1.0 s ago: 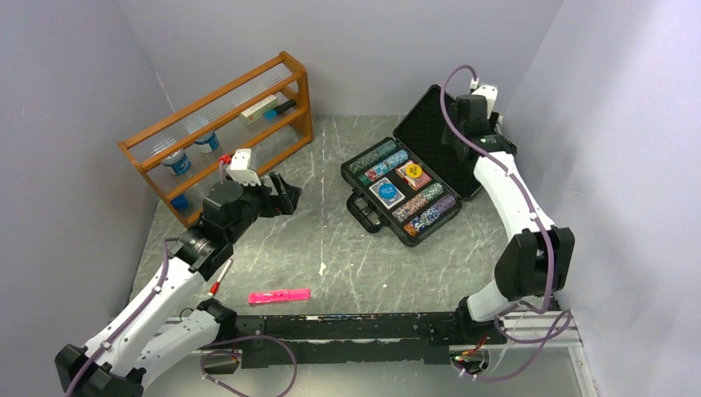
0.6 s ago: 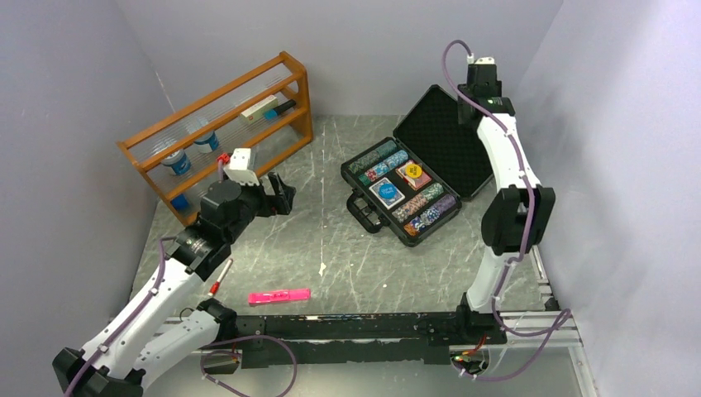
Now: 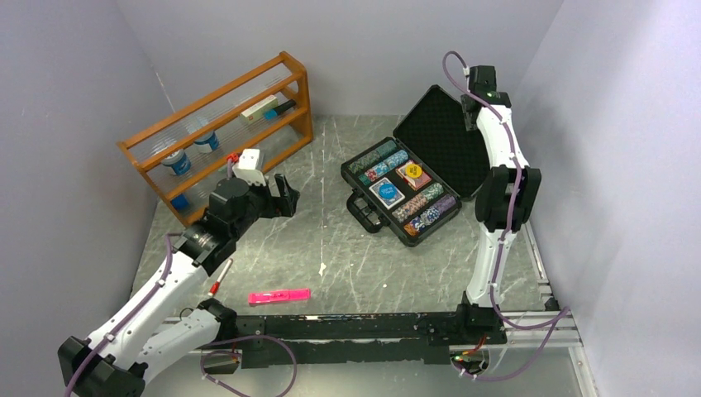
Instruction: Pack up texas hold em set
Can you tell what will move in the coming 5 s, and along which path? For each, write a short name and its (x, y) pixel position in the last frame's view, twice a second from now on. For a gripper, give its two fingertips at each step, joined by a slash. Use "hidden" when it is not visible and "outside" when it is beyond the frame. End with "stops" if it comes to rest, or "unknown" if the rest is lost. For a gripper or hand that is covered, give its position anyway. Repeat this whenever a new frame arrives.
black poker set case: (418, 168) (416, 167) (406, 177) (402, 185) stops
robot's left gripper: (268, 190)/(298, 193) (270, 192)/(300, 195) (272, 193)/(300, 195) (277, 197)/(305, 199) (300, 213)/(321, 213) (335, 227)/(352, 221) (360, 219)/(372, 211) (367, 212)/(375, 206) (376, 203)/(381, 199) (371, 205)/(376, 202) (367, 206)/(370, 206)
robot's right gripper: (476, 128)/(490, 126) (474, 126)/(481, 124) (423, 151)/(429, 149) (389, 190)/(398, 187) (388, 199)/(399, 196) stops

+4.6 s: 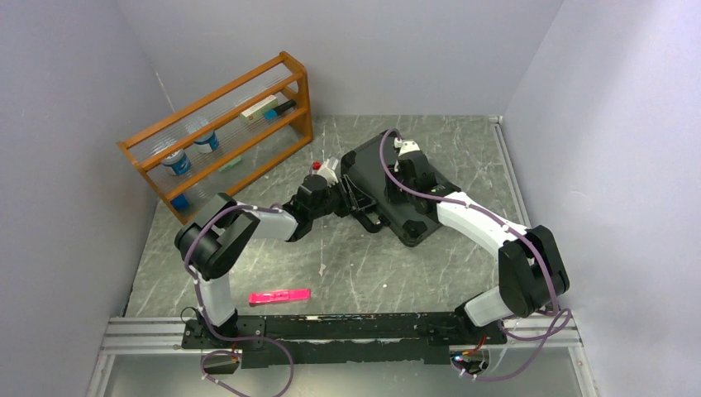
robot's left gripper: (368, 204)/(375, 201) (369, 205)/(371, 205) (371, 214)/(371, 214) (367, 210)/(368, 209) (362, 207)/(365, 206) (365, 209)/(365, 209) (365, 211)/(365, 211) (366, 211)/(366, 211) (367, 210)/(368, 210) (369, 206)/(370, 206) (332, 182)/(349, 182)
robot's right gripper: (386, 194)/(395, 193) (387, 194)/(396, 193) (388, 193)/(396, 193) (387, 193)/(396, 193) (388, 194)/(400, 193) (394, 190)/(410, 190) (415, 167)/(440, 172) (420, 169)/(442, 175) (419, 168)/(440, 173) (423, 165)/(444, 171) (449, 142)/(477, 157)

